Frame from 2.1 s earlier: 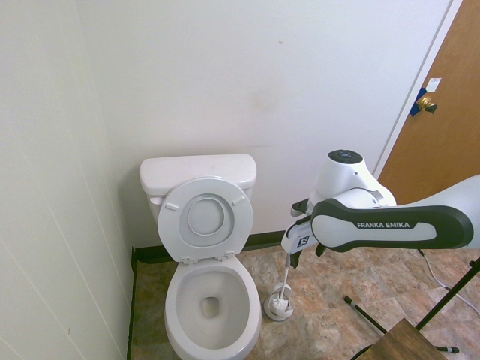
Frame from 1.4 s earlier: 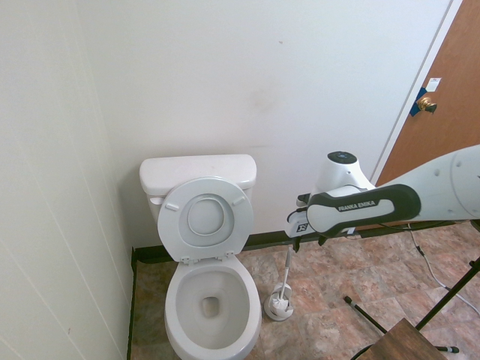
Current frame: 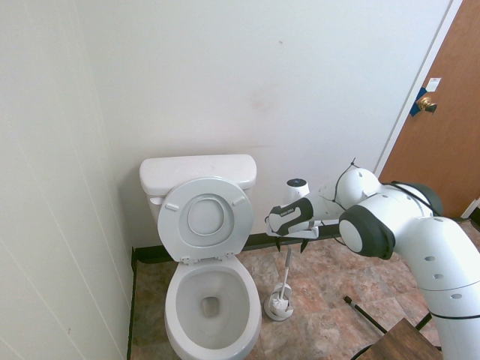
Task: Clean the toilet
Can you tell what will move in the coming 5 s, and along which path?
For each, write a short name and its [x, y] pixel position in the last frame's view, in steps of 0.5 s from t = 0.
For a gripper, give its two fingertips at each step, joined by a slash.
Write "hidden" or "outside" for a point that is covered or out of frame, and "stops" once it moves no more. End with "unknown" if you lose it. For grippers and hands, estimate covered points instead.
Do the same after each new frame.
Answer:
white toilet brush: [283, 286] [283, 286] [283, 286] [283, 286] [283, 286] [284, 286] [288, 288] [291, 291] [296, 289] [312, 279] [316, 259]
robot gripper: [279, 252]/[301, 254] [276, 255]/[296, 258] [277, 256]/[296, 259] [277, 257]/[297, 261] [280, 258]/[294, 260] [284, 259]/[292, 261] [291, 265]/[298, 267] [298, 272]/[303, 273] [304, 272]/[309, 273] [320, 262]/[326, 263] [324, 241]/[330, 241]

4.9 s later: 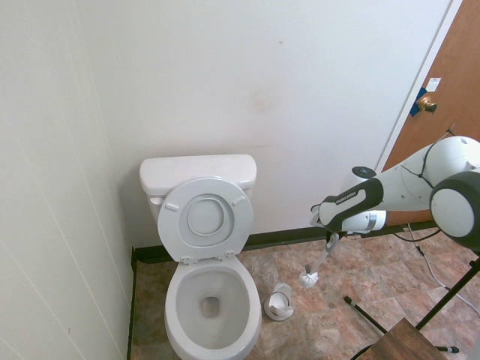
white toilet brush: [319, 263] [304, 252] [279, 263] [256, 258] [227, 264] [208, 282] [198, 291] [193, 304] [202, 304] [222, 305] [226, 289]
robot gripper: [328, 244]/[334, 245] [312, 233]/[319, 234] [286, 245]/[293, 245] [260, 242]/[269, 241] [225, 250]/[234, 250] [204, 269]/[212, 269] [194, 277]/[202, 277] [187, 291]/[195, 291] [199, 292]/[208, 291] [223, 294]/[230, 294] [229, 273]/[235, 273]

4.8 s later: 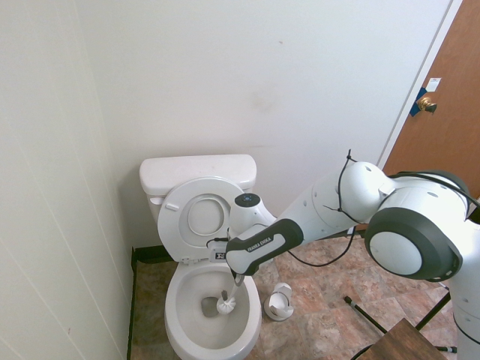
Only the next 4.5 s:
white toilet brush: [233, 292] [217, 284] [204, 286] [201, 275] [227, 264] [260, 253] [289, 247] [296, 266] [293, 276] [291, 280]
robot gripper: [235, 279]/[242, 279] [219, 265]/[225, 265] [201, 267]/[208, 267] [199, 256]/[207, 256] [227, 244]/[235, 244] [262, 231]/[269, 232] [294, 223]/[300, 225] [298, 242]/[305, 244] [295, 253]/[302, 254] [293, 257]/[299, 258]

